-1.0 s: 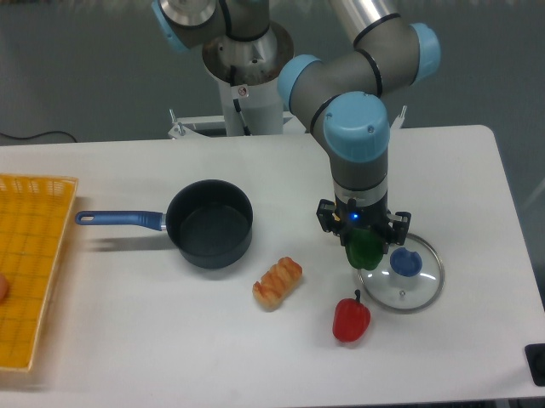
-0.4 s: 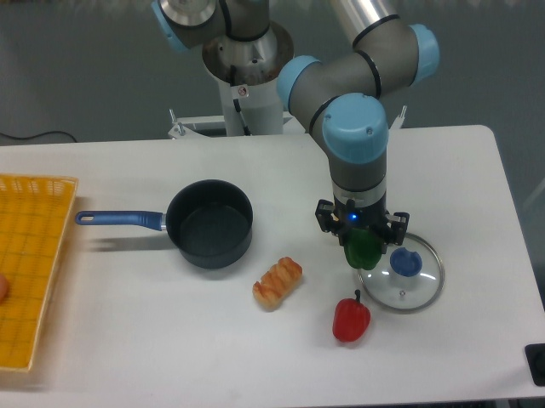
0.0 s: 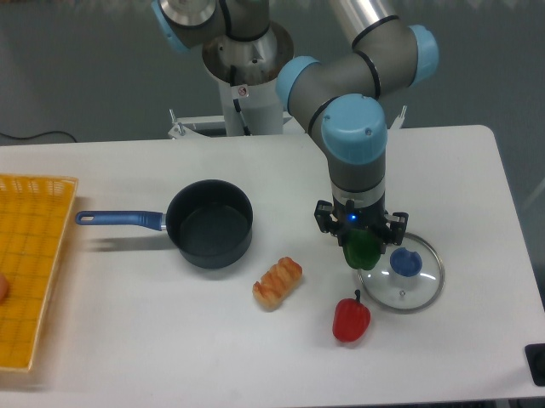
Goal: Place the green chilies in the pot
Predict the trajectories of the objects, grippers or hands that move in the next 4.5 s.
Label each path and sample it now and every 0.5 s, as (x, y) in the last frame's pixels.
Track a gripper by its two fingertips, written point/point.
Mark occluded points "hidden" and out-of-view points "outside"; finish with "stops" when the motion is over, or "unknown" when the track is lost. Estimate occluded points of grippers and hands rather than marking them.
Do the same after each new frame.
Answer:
green bell pepper: (362, 249) (351, 252) (296, 250) (253, 231) (223, 219) (211, 217) (209, 217) (211, 219) (212, 226) (209, 234)
gripper: (374, 249)/(354, 246) (365, 250)/(345, 247) (309, 252)/(290, 248) (255, 230)/(238, 224) (228, 217)/(212, 210) (216, 221)/(200, 213) (215, 223)/(199, 215) (217, 224)/(197, 215) (226, 228)/(191, 211) (229, 236)/(191, 219)

